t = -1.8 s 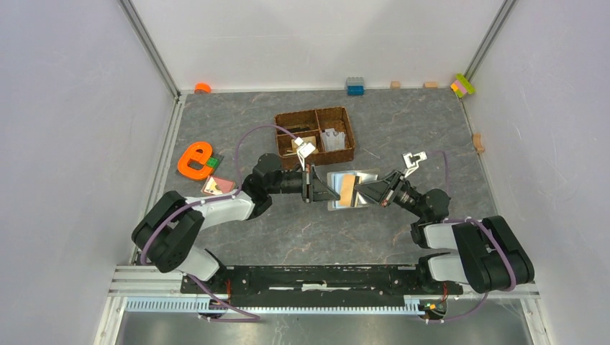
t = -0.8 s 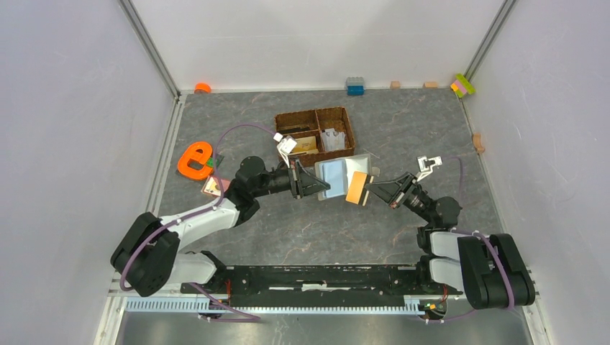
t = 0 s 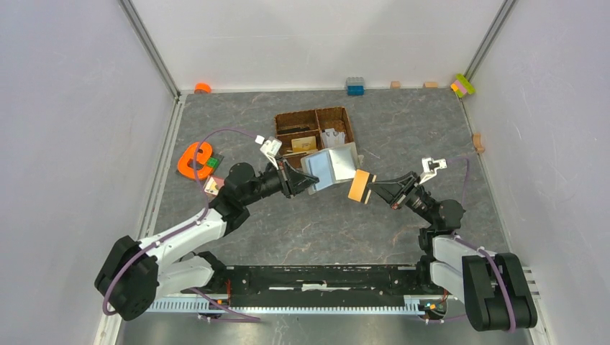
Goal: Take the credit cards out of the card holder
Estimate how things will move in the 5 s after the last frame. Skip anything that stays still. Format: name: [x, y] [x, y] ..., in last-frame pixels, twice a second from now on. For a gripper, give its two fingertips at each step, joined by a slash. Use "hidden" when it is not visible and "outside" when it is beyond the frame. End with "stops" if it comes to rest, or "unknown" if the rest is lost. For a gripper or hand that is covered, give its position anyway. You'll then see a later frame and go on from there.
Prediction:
grey card holder: [330, 169] [317, 160] [299, 155] [274, 152] [252, 151] [246, 153] [244, 155] stops
orange credit card: [360, 187] [362, 185] [362, 179] [344, 166] [321, 143] hidden hidden hidden hidden hidden hidden
robot's left gripper: [317, 177]/[318, 178] [305, 172]/[305, 172] [295, 170]/[295, 171] [260, 168]/[261, 168] [249, 171]/[250, 170] [245, 172]/[245, 171] stops
robot's right gripper: [368, 182]/[368, 182] [370, 179]/[370, 179] [369, 180]/[369, 180] [351, 163]/[351, 163] [322, 141]/[322, 141] [306, 138]/[306, 138] [299, 142]/[299, 142] [295, 137]/[295, 137] [294, 139]/[294, 139] [297, 142]/[297, 140] [305, 143]/[308, 132]

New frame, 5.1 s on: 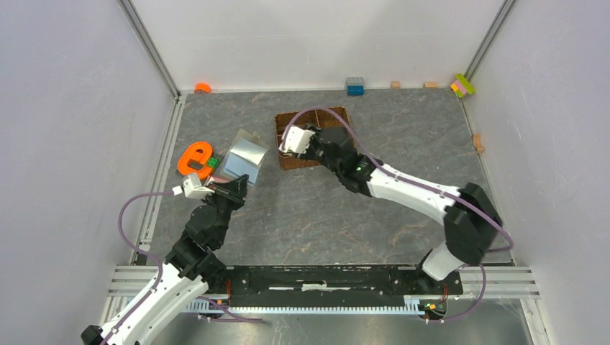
grey card holder: [244, 157] [271, 165] [298, 173] [325, 181] [329, 187] stops
robot's left gripper: [244, 175]/[245, 175] [266, 178]/[267, 178] [302, 177]/[303, 177] [317, 186]/[318, 186] [323, 192]/[324, 192] [325, 195]/[326, 195] [325, 196]/[327, 196] [327, 196]/[328, 196] [323, 194]/[325, 194] stops
robot's right gripper: [307, 141]/[313, 128] [318, 182]/[338, 161] [329, 187]/[352, 174] [331, 189]/[346, 181] [339, 189]/[344, 187] [334, 195]/[335, 194] [333, 195]/[333, 195] [331, 196]/[332, 196] [330, 196]/[342, 191] [321, 199]/[334, 192] [320, 198]/[334, 192]

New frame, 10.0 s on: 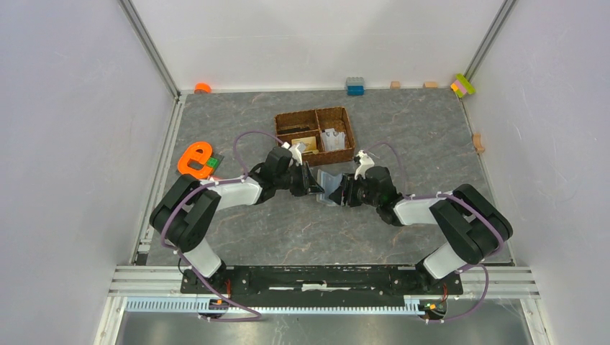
black credit card: hidden [341, 192] [342, 192] [341, 194] [341, 194] [342, 186] [341, 179] [340, 179] [341, 177] [348, 179] [349, 180]
robot's right gripper: [330, 196]/[339, 194] [344, 183]/[359, 182] [347, 182]/[360, 180] [337, 194]/[343, 192] [330, 197]/[337, 195] [339, 181]/[361, 176] [349, 177]/[367, 172] [345, 179]/[355, 171] [335, 189]/[341, 184] [339, 183]/[342, 180] [341, 182]/[342, 179]

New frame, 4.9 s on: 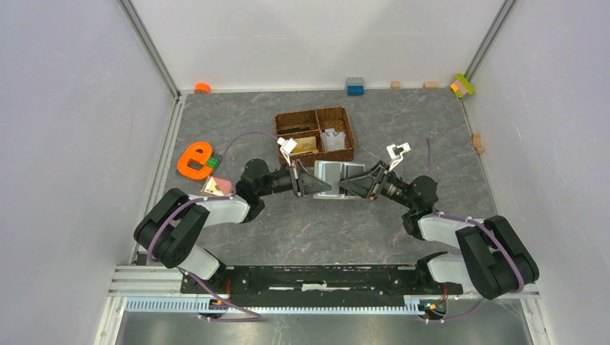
grey card holder: [338, 180] [338, 180] [335, 179] [331, 178] [313, 174] [284, 159] [258, 157] [252, 158] stops
black credit card: [349, 180] [348, 180] [345, 179] [345, 178] [350, 173] [343, 149] hidden hidden hidden hidden hidden
robot's left gripper: [331, 187]/[331, 187] [330, 188]/[330, 188] [326, 186]/[326, 186] [322, 185]/[322, 185] [307, 181]/[307, 181] [280, 171]/[280, 171] [253, 171]/[254, 171] stops
robot's right gripper: [341, 182]/[342, 180] [341, 182]/[341, 182] [345, 181]/[345, 181] [347, 181]/[347, 181] [357, 177]/[357, 177] [345, 155]/[345, 155] [324, 132]/[324, 132] [314, 123]/[314, 123] [302, 116]/[302, 116] [299, 120]/[299, 120] [301, 126]/[305, 117]

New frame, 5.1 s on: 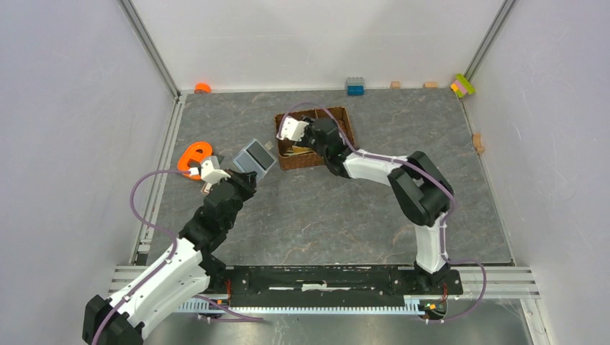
grey card holder: [254, 161] [281, 163] [299, 167] [315, 170] [319, 173] [323, 173] [323, 176] [318, 180] [317, 181] [319, 183] [322, 184]
robot's left gripper: [253, 172]/[253, 172] [275, 174]/[275, 174] [298, 177]/[298, 177] [307, 180]/[307, 180] [310, 182]/[310, 182] [298, 173]/[303, 172] [300, 175]/[305, 176] [315, 183]/[319, 185] [323, 183]/[323, 183] stops
robot's right gripper: [306, 130]/[312, 119] [319, 142]/[340, 131] [335, 182]/[358, 172] [336, 176]/[354, 166] [334, 183]/[340, 177] [338, 179]/[338, 179] [340, 182]/[340, 182] [332, 186]/[332, 186] [329, 188]/[329, 188] [329, 188]/[329, 188] [335, 189]/[335, 188]

